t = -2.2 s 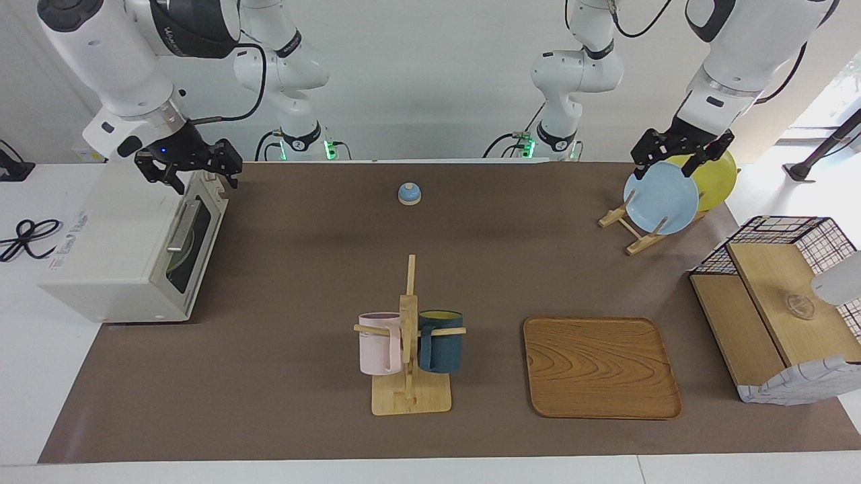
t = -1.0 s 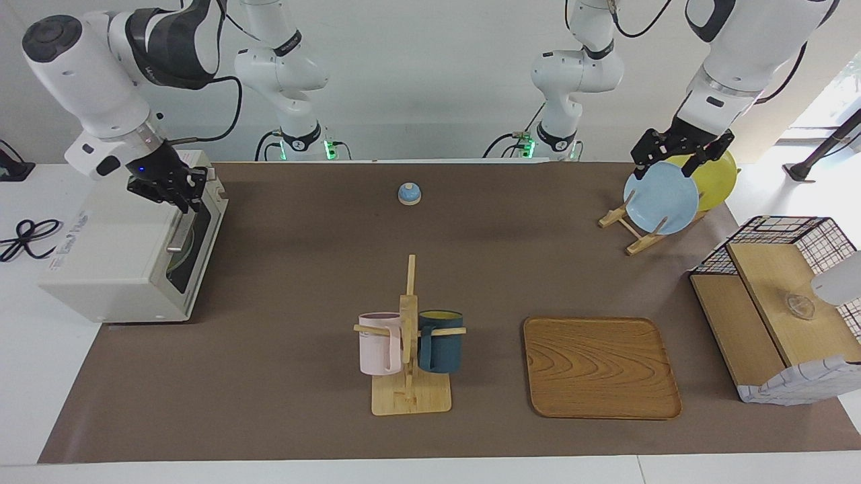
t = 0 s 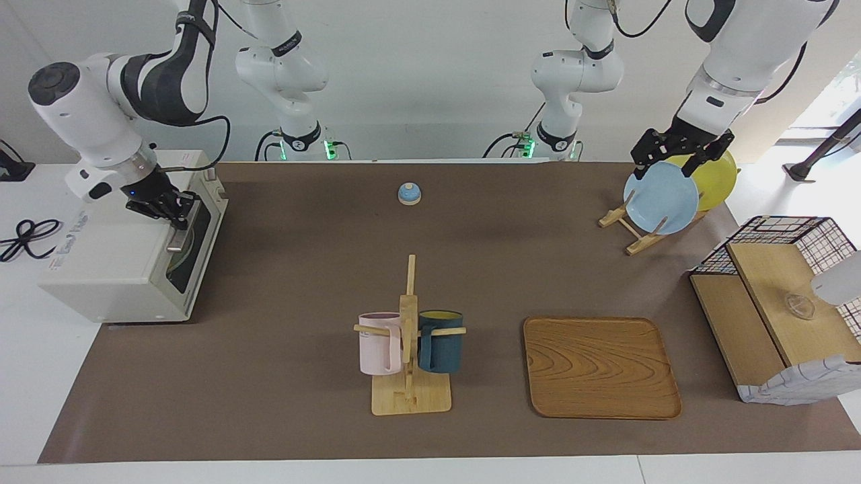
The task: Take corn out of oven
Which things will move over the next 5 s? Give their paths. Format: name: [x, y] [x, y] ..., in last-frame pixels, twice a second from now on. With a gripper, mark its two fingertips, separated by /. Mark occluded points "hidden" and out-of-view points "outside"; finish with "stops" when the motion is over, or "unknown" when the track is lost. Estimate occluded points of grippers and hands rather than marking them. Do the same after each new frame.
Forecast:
oven door with glass window: [194, 245] [194, 245] [203, 245] [217, 250] [228, 258] [234, 264] stops
light green plate: hidden hidden [170, 247] [173, 247] [180, 248] [186, 249] [190, 249] stops
yellow corn cob: hidden hidden [170, 246] [173, 245] [181, 245] [189, 245] stops
robot's right gripper: [183, 226]/[183, 226] [185, 227]/[185, 227] [211, 232]/[211, 232] [247, 249]/[248, 249] [269, 268]/[269, 268] [274, 274]/[274, 274] [288, 273]/[288, 273] [250, 247]/[251, 247] [232, 245]/[244, 243] stops

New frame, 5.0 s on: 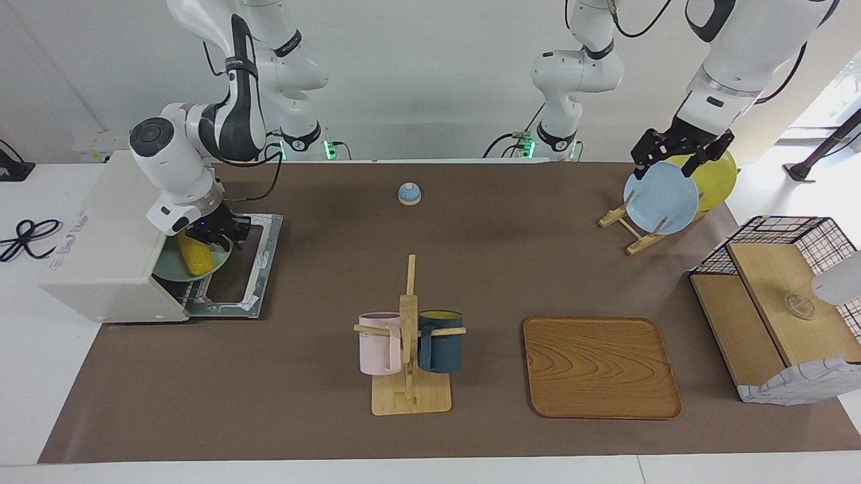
light green plate: [194, 249] [194, 249] [191, 251] [258, 246] [327, 241] [403, 240] [412, 247] [418, 252] stops
yellow corn cob: [194, 247] [195, 247] [192, 250] [253, 246] [317, 242] [395, 240] [405, 247] [415, 252] stops
robot's left gripper: [641, 176]/[685, 173] [641, 176]/[685, 173] [641, 176]/[685, 173] [641, 176]/[685, 173] [641, 176]/[685, 173] [641, 176]/[686, 173] [641, 176]/[685, 173] [641, 176]/[685, 173] [632, 179]/[677, 176] [552, 197]/[593, 193] [468, 228]/[505, 222]
robot's right gripper: [228, 249]/[240, 248] [230, 250]/[240, 249] [231, 248]/[233, 247] [286, 241]/[287, 240] [363, 234]/[364, 234] [440, 240]/[440, 240] [444, 251]/[445, 251] [443, 259]/[463, 263] [365, 263]/[394, 265] [300, 259]/[330, 261] [290, 268]/[311, 269]

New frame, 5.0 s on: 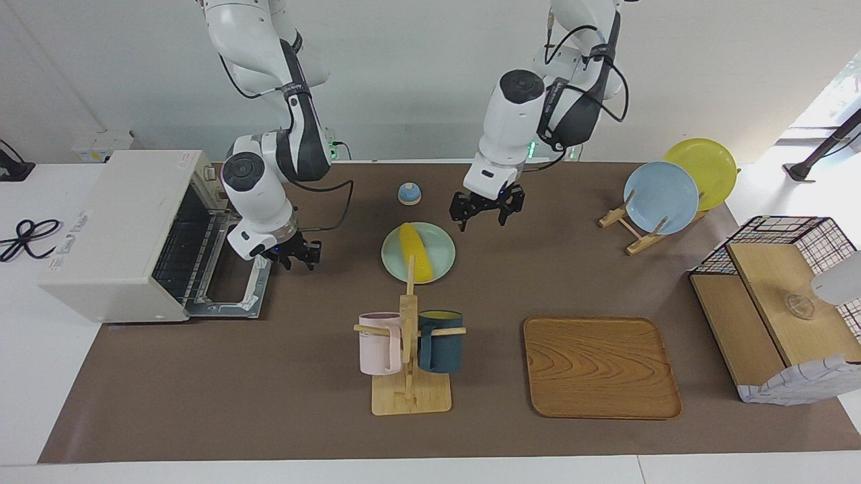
oven door with glass window: [235, 265] [235, 265] [235, 265] [234, 263] [231, 259] [222, 252] [208, 246] [198, 245] stops
yellow corn cob: [416, 253] [416, 253] [416, 253] [417, 254] [423, 257] [449, 264] [513, 287] [572, 328] [590, 357] [593, 362] [592, 366]
robot's left gripper: [464, 229]/[501, 224] [423, 256]/[458, 251] [406, 263]/[440, 258] [402, 259]/[432, 256] [405, 259]/[425, 257] [448, 270]/[469, 265] [534, 306]/[555, 301] [574, 354]/[595, 348] [580, 364]/[602, 361] [584, 370]/[607, 368] [584, 363]/[623, 360]
robot's right gripper: [290, 268]/[311, 269] [284, 269]/[300, 269] [281, 271]/[297, 271] [278, 266]/[281, 266] [271, 256]/[271, 256] [250, 240]/[251, 240] [219, 226]/[219, 226] [203, 221]/[203, 221] [193, 204]/[193, 204] [182, 188]/[200, 185] [188, 180]/[236, 171]

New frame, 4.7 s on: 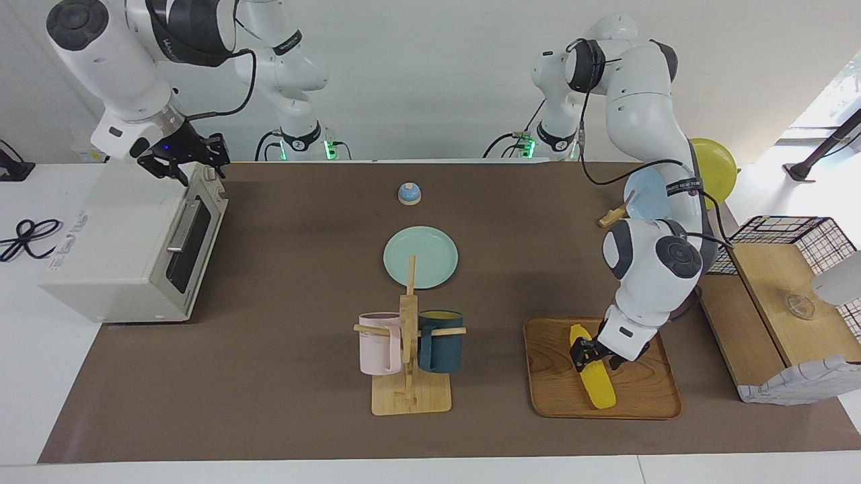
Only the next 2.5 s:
robot's left gripper: [581, 370]/[611, 368] [599, 348]/[639, 344] [649, 264]/[692, 258] [654, 170]/[699, 166] [642, 155]/[683, 152] [644, 173]/[686, 169]
robot's right gripper: [187, 183]/[218, 177] [193, 182]/[242, 173] stops

